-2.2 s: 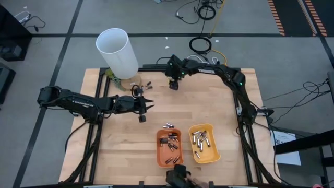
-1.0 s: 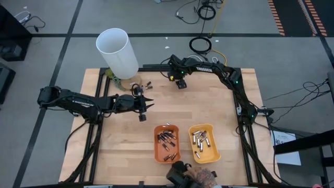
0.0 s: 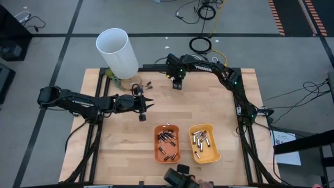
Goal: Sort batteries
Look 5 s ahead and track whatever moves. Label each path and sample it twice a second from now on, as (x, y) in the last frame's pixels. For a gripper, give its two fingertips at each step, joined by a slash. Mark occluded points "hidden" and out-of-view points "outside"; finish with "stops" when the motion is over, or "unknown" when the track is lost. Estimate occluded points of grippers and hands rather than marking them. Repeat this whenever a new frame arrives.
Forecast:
robot's right gripper: (176, 84)/(176, 80) (174, 84)/(176, 81) (174, 82)/(176, 80) (175, 79)/(176, 76) (180, 82)/(182, 80) (182, 83)/(182, 83) (182, 82)/(182, 82) (190, 95)/(190, 95) (196, 127)/(196, 127) (201, 140)/(201, 140) (201, 143)/(202, 140)

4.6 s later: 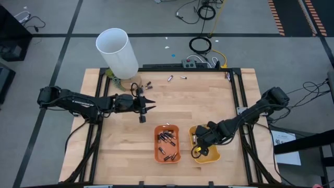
robot's left gripper: (156, 102)/(156, 106) (159, 104)/(160, 108) (163, 105)/(163, 109) stops
robot's right gripper: (201, 141)/(201, 141) (201, 143)/(202, 140) (203, 133)/(204, 128) (207, 92)/(211, 90) (217, 83)/(221, 82) (219, 73)/(223, 72) (221, 78)/(225, 77) (221, 77)/(224, 76) (220, 77)/(224, 76) (219, 74)/(223, 72) (221, 74)/(225, 72)

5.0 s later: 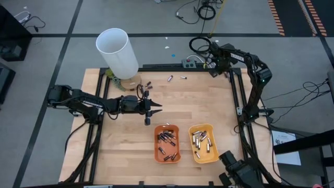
black and copper battery: (226, 75) hidden hidden hidden (223, 79) (222, 79) (222, 79) (220, 81) hidden hidden hidden
robot's right gripper: (221, 74)/(225, 72) (229, 71)/(229, 71) (229, 73)/(229, 73) (229, 73)/(229, 73) (227, 74)/(227, 74) (229, 73)/(229, 73) (228, 75)/(228, 75) (225, 78)/(225, 78) (216, 86)/(218, 85) (210, 109)/(212, 106) (206, 120)/(208, 115)

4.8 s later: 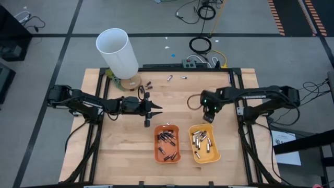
yellow tray: (205, 144) (205, 144) (205, 144) (203, 141) (201, 135) (198, 129) (197, 130) (199, 137) stops
silver battery: (208, 148) (208, 148) (208, 148) (206, 146) (202, 141) (198, 135) (194, 138) (204, 146) stops
robot's right gripper: (206, 116)/(209, 111) (204, 121)/(205, 117) (198, 123)/(199, 118) (201, 127)/(202, 122) (203, 127)/(203, 125) (204, 117)/(204, 117) (201, 116)/(201, 116) (200, 123)/(200, 121) (198, 114)/(199, 108) (212, 87)/(216, 84) (222, 91)/(225, 88)

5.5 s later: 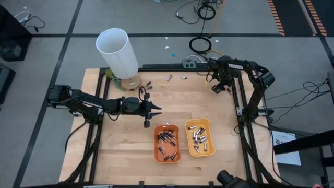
black and copper battery: (230, 91) (230, 91) (230, 91) (230, 91) (230, 92) (229, 93) (229, 96) (230, 98) (227, 96) hidden hidden
robot's right gripper: (225, 91)/(229, 88) (227, 92)/(230, 88) (228, 91)/(230, 88) (226, 91)/(229, 87) (227, 94)/(228, 87) (226, 95)/(227, 90) (226, 97)/(227, 93) (228, 98)/(228, 97) (226, 96)/(227, 95) (210, 89)/(211, 89) (182, 100)/(182, 99)

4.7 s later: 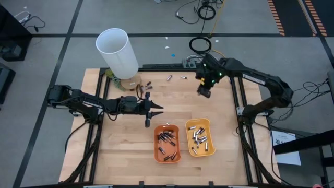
black and copper battery: hidden hidden (167, 111) (164, 111) (162, 110) (161, 110) (162, 111) (164, 118) hidden hidden hidden
robot's left gripper: (164, 108)/(164, 112) (164, 106)/(165, 111) (165, 109)/(164, 116) (165, 107)/(165, 115) (165, 107)/(165, 115) (165, 109)/(165, 113) (165, 110)/(165, 112) (165, 117)/(165, 119) (168, 132)/(168, 134) (170, 136)/(170, 139) (170, 129)/(170, 135)
robot's right gripper: (199, 91)/(199, 90) (176, 106)/(176, 105) (168, 110)/(168, 109) (164, 108)/(164, 108) (163, 108)/(162, 107) (162, 108)/(162, 108) (162, 110)/(162, 106) (176, 112)/(176, 106) (189, 113)/(191, 109) stops

